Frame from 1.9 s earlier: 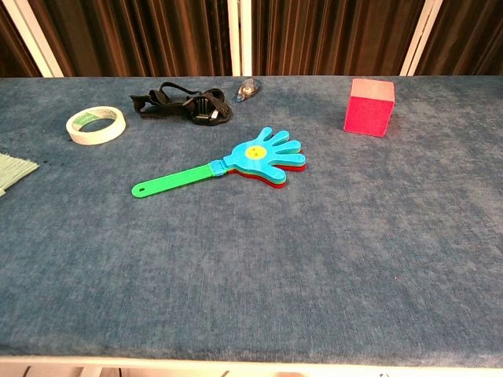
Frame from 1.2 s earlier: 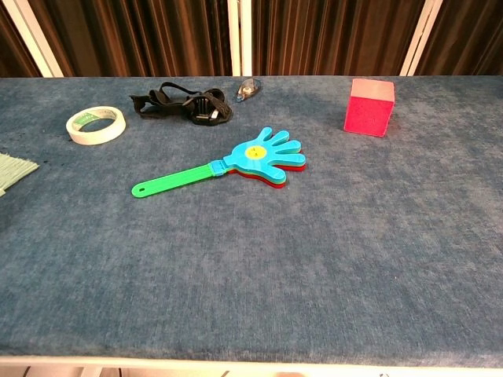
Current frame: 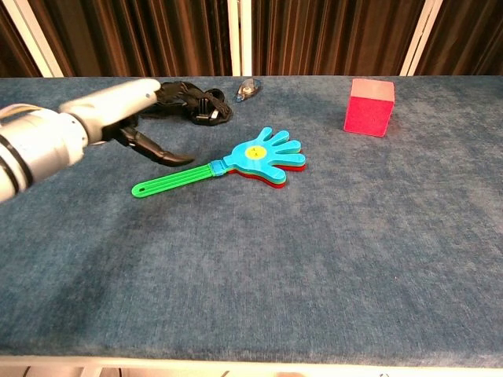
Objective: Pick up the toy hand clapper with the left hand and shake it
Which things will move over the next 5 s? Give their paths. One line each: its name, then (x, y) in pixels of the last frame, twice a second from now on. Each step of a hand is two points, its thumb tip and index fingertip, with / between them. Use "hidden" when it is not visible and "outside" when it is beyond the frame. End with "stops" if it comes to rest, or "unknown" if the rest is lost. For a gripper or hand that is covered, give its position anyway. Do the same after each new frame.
toy hand clapper: (229, 164) (229, 164) (229, 164) (229, 164) (228, 157) (228, 156) (228, 156) (228, 152) (212, 145) (206, 140) (203, 127)
left robot hand: (193, 159)/(200, 92) (216, 167)/(211, 108) (222, 181)/(215, 138) (223, 188)/(221, 151) (195, 167)/(199, 138) (201, 167)/(207, 137) (210, 167)/(215, 145) (213, 161)/(215, 144) (200, 154)/(201, 138) (188, 153)/(194, 133) (180, 150)/(184, 124)

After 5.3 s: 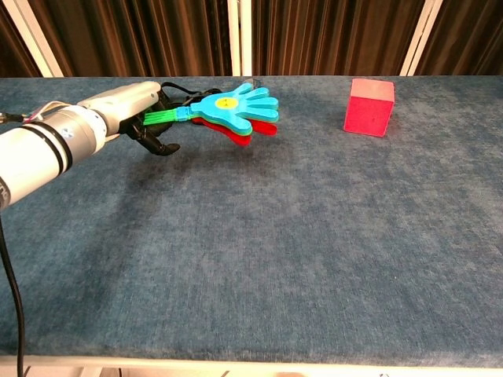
toy hand clapper: (201, 112) (177, 49) (114, 17) (98, 28) (153, 51) (86, 1) (125, 66) (143, 63) (101, 2) (112, 40) (185, 117)
left robot hand: (179, 146)/(173, 115) (153, 103)/(158, 86) (129, 46)/(127, 37) (115, 37)/(110, 33) (115, 82)/(121, 78) (110, 24)/(108, 18) (116, 83)/(116, 78) (120, 99)/(125, 96) (117, 47)/(120, 46) (116, 65)/(119, 63) (138, 149)/(142, 144)

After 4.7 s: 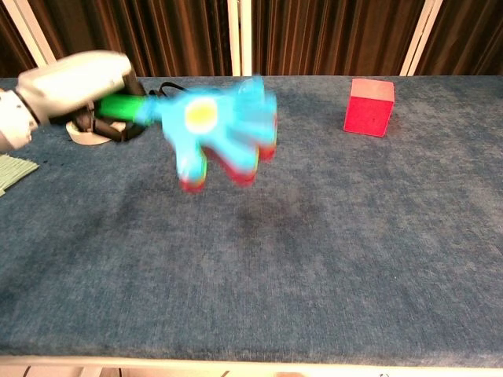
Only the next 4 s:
toy hand clapper: (173, 115) (193, 119) (189, 67) (197, 113) (156, 19) (179, 43) (193, 95) (208, 147) (220, 177)
left robot hand: (126, 138)/(130, 133) (146, 156)/(149, 152) (148, 130)/(152, 124) (149, 154)/(154, 149) (145, 85)/(148, 79) (145, 107)/(151, 101) (149, 138)/(154, 132) (164, 149)/(169, 122) (185, 137)/(188, 79)

